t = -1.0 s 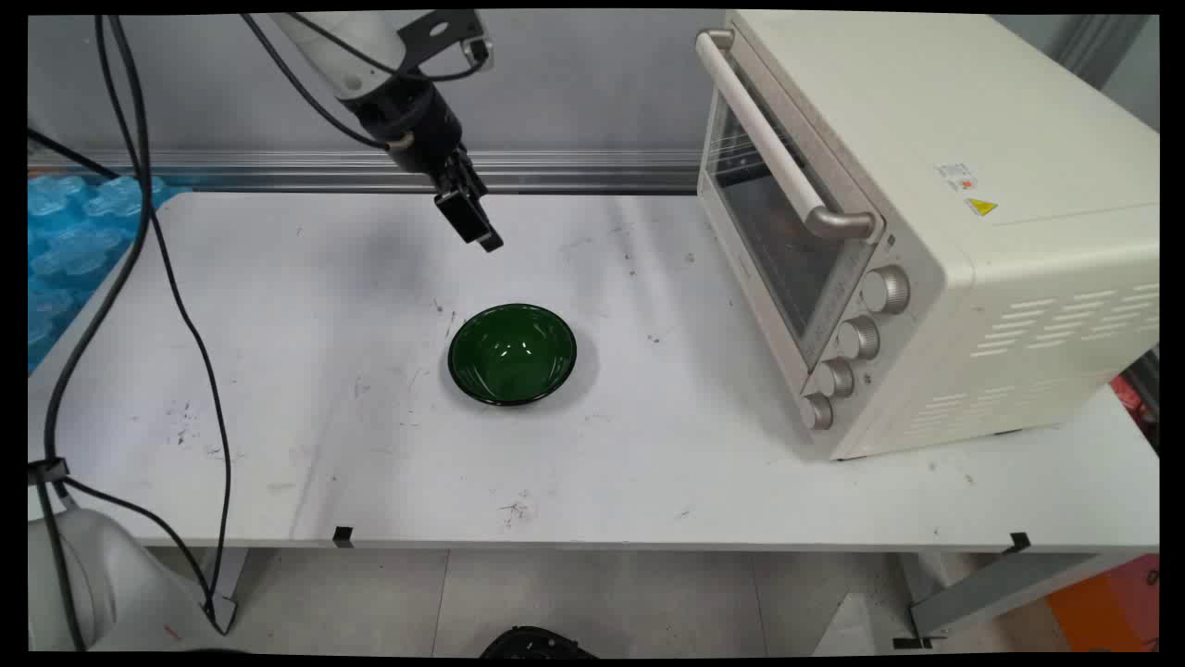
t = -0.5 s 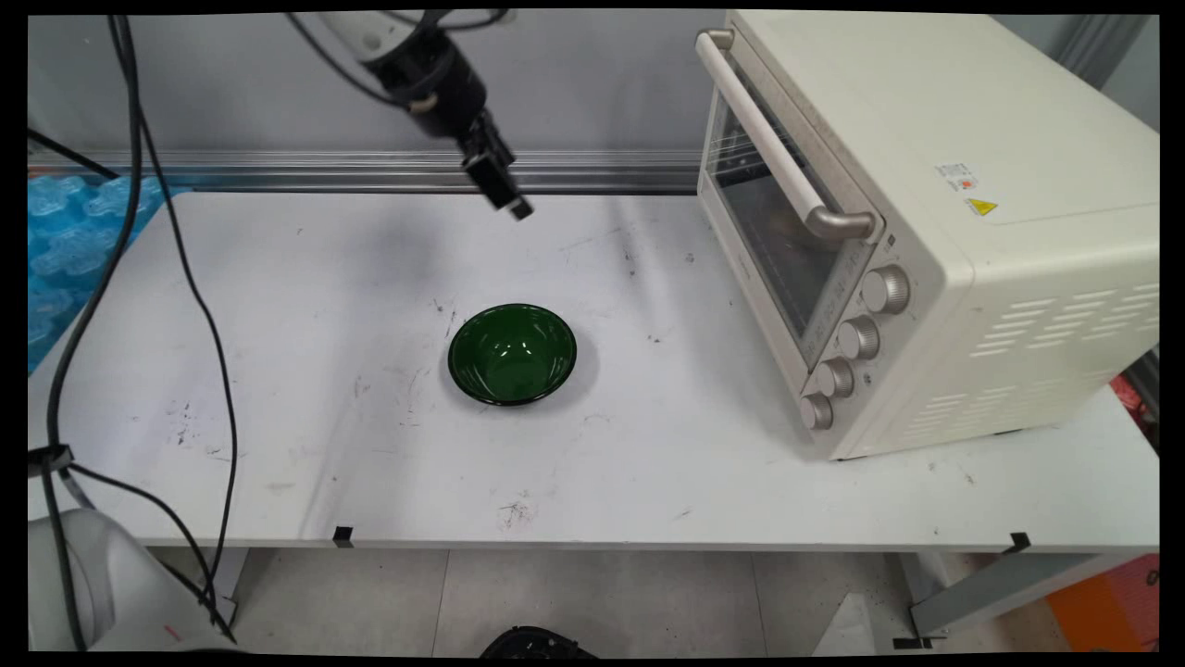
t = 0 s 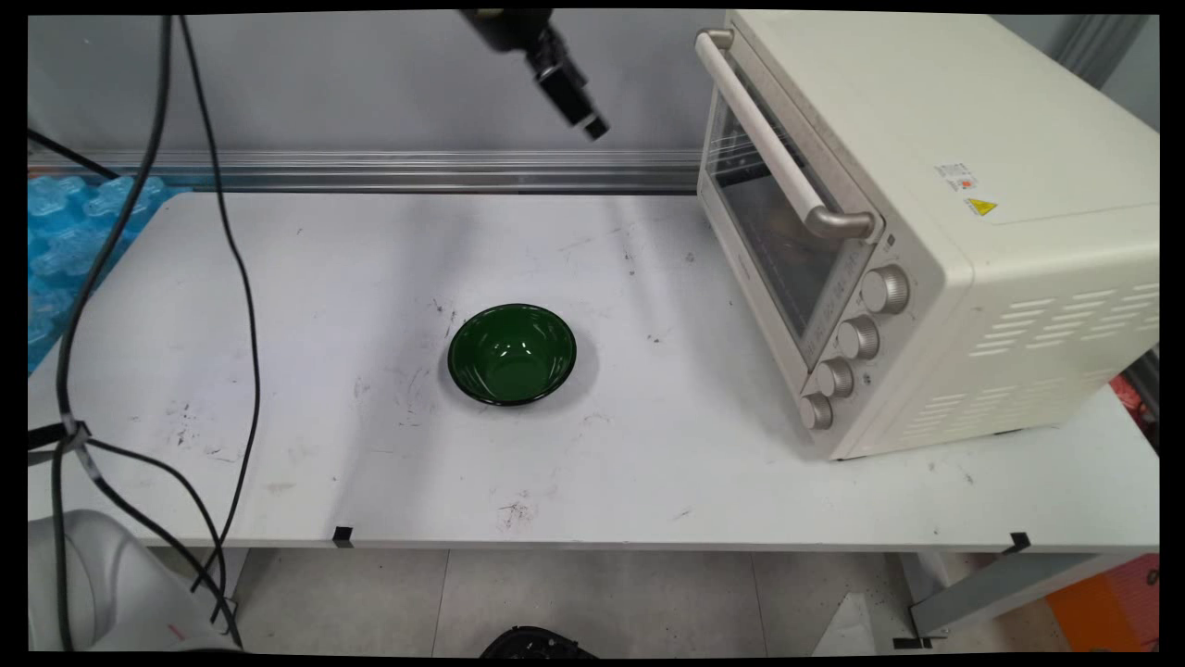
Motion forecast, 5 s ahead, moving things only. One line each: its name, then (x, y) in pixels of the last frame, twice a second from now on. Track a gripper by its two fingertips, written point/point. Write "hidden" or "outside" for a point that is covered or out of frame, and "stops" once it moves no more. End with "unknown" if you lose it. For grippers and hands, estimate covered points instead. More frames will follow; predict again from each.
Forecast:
toaster oven glass door: (774, 204) (774, 204) (774, 204) (774, 204) (774, 204) (774, 204) (773, 204) (767, 204) (748, 208) (729, 213) (711, 221)
black robot gripper: (598, 133)/(591, 120) (657, 88)/(648, 77) (717, 43)/(705, 33) (742, 61)/(730, 50) (767, 80)/(755, 67) (773, 101)/(762, 88) (775, 115)/(765, 102) (762, 130)/(753, 117) (728, 145)/(719, 132) (686, 155)/(678, 142) (661, 180)/(654, 167)

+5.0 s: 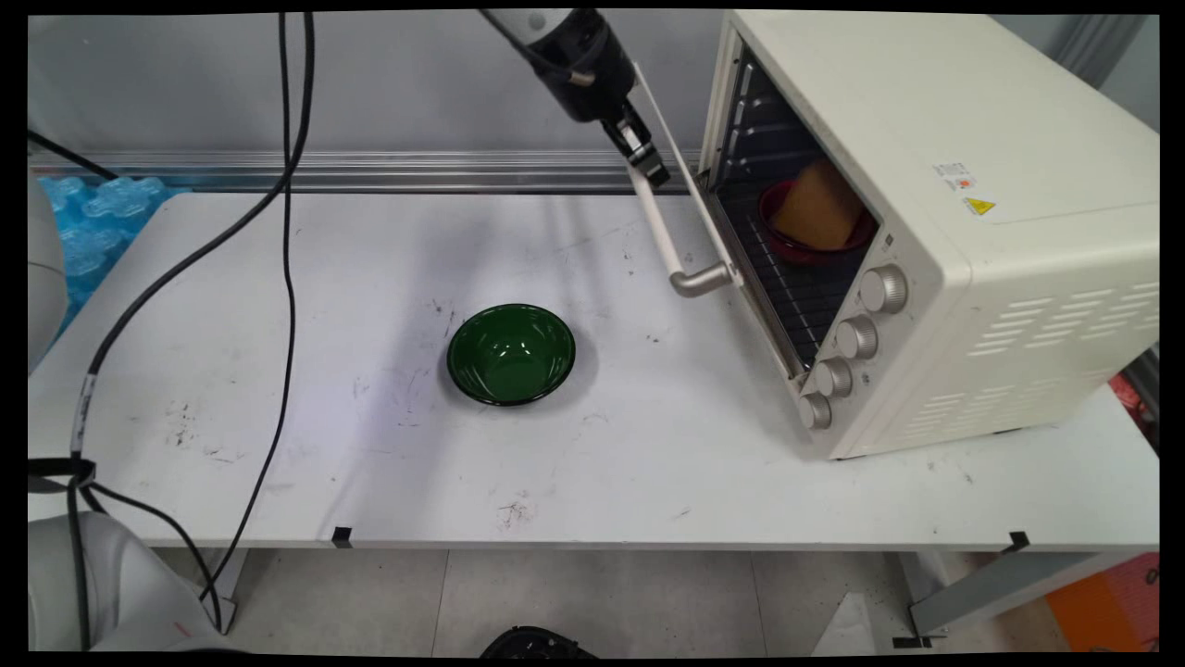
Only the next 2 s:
toaster oven glass door: (711, 221) (701, 227) (689, 235) (678, 245) (668, 256)
black robot gripper: (661, 180)/(654, 167) (647, 202)/(641, 186) (628, 214)/(621, 197) (607, 225)/(600, 208) (585, 235)/(580, 221)

